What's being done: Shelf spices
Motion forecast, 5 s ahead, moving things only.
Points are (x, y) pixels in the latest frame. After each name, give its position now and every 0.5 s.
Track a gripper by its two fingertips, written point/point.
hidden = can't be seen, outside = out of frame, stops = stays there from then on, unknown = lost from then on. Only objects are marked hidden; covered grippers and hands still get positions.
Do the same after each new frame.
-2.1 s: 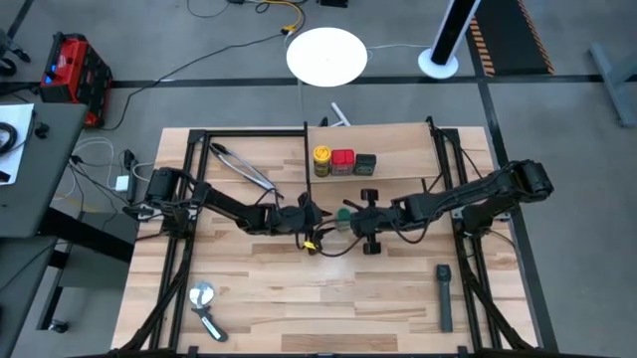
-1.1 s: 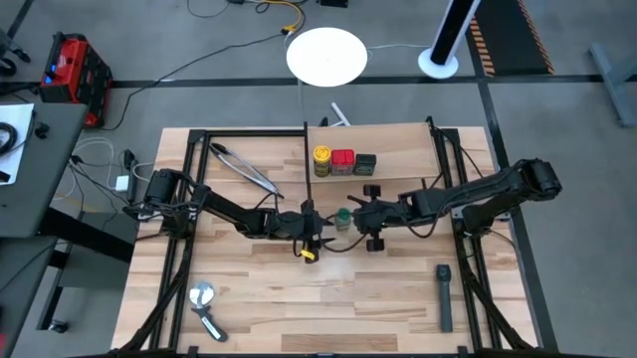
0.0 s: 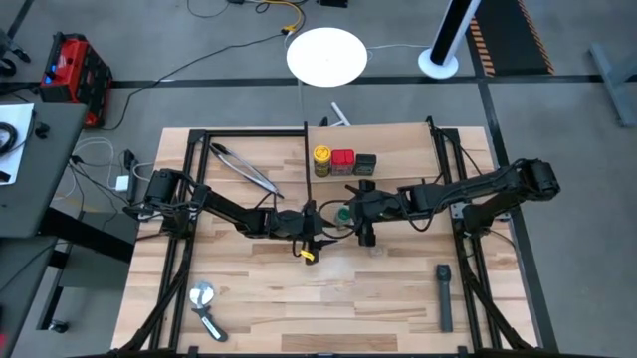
green-lidded spice jar: (343, 219) (343, 219) (343, 219) (343, 219) (343, 219) (343, 219) (342, 219) (346, 218) (351, 216) (382, 196) (394, 172)
right gripper: (346, 209)/(346, 225) (344, 210)/(344, 225) (345, 211)/(343, 225) (345, 211)/(343, 226) (344, 211)/(342, 226) (342, 214)/(340, 227) (342, 215)/(339, 226) (346, 213)/(343, 224) (353, 210)/(349, 221) (384, 189)/(380, 200) (396, 165)/(391, 176)

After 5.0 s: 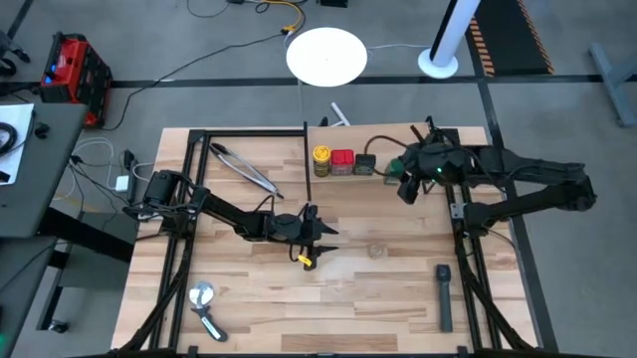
green-lidded spice jar: (394, 172) (389, 167) (386, 165) stops
right gripper: (396, 165)/(391, 176) (391, 160)/(386, 171) (388, 158)/(383, 169) (388, 156)/(383, 167) (389, 154)/(383, 166) (392, 150)/(386, 164) (408, 156)/(402, 170) (419, 182)/(413, 197) (403, 208)/(398, 223) (387, 234)/(382, 249) (379, 244)/(376, 259)

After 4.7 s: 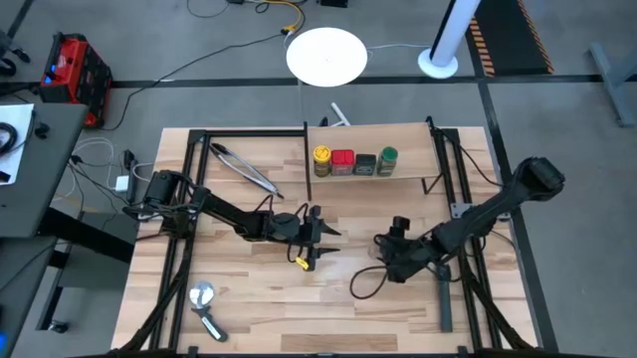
small clear glass shaker: (376, 251) (376, 251) (376, 251) (382, 242) (391, 228) (401, 199) (409, 172) (409, 166) stops
right gripper: (380, 245)/(376, 260) (378, 244)/(376, 258) (377, 245)/(375, 256) (383, 237)/(381, 247) (391, 224)/(389, 233) (402, 195)/(399, 205) (410, 168)/(406, 178) (411, 162)/(406, 172) (410, 161)/(405, 172) (412, 156)/(407, 169) (418, 152)/(414, 165)

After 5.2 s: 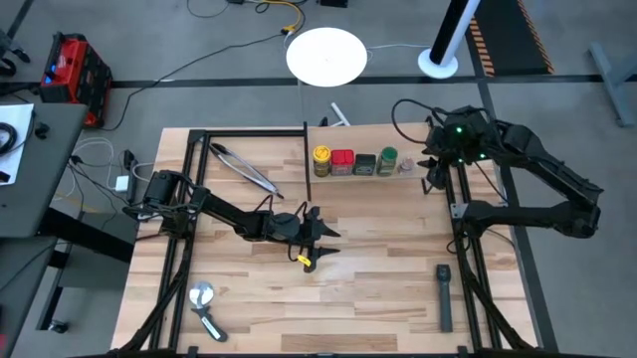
left gripper: (341, 236)/(341, 251) (346, 242)/(344, 257) (349, 246)/(346, 261) (348, 248)/(344, 263) (347, 249)/(343, 264) stops
right gripper: (421, 151)/(417, 164) (397, 154)/(396, 159) (360, 155)/(359, 158) (349, 144)/(348, 147) (345, 141)/(344, 144) (346, 145)/(345, 148) (346, 147)/(345, 150) (349, 145)/(348, 148) (368, 135)/(367, 138) (399, 149)/(398, 152) (412, 163)/(411, 166)

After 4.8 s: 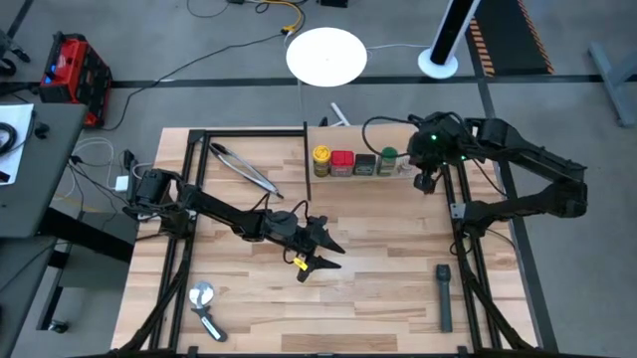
left gripper: (345, 252)/(342, 266) (344, 255)/(340, 270) (327, 230)/(326, 246) (310, 223)/(308, 240) (308, 213)/(309, 230) (305, 191)/(309, 208) (300, 166)/(307, 181) (304, 159)/(305, 176) (296, 163)/(296, 179) (295, 179)/(295, 195) (290, 191)/(291, 207)
right gripper: (409, 160)/(408, 163) (417, 168)/(416, 171) (407, 177)/(406, 180) (394, 193)/(394, 196) (391, 194)/(391, 197) (398, 181)/(398, 184) (410, 160)/(410, 163) (408, 158)/(408, 161) (404, 158)/(404, 161) (409, 162)/(409, 165) (409, 165)/(409, 171)

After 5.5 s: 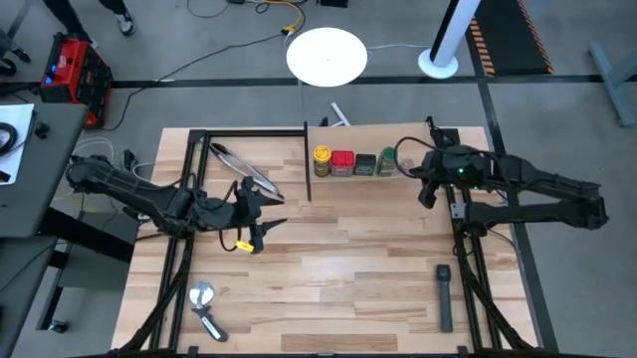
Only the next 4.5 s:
small clear glass shaker: (405, 166) (405, 166) (405, 166) (405, 166) (405, 166) (407, 174) (384, 202) (355, 219) (344, 223) (344, 223)
left gripper: (285, 202)/(288, 219) (283, 198)/(288, 215) (282, 195)/(288, 211) stops
right gripper: (409, 169)/(408, 176) (409, 163)/(406, 173) (409, 156)/(404, 171) (404, 160)/(398, 173) (405, 163)/(400, 172) (406, 171)/(401, 181) (383, 199)/(379, 209) (353, 216)/(350, 227) (342, 220)/(340, 231) (343, 219)/(340, 232)

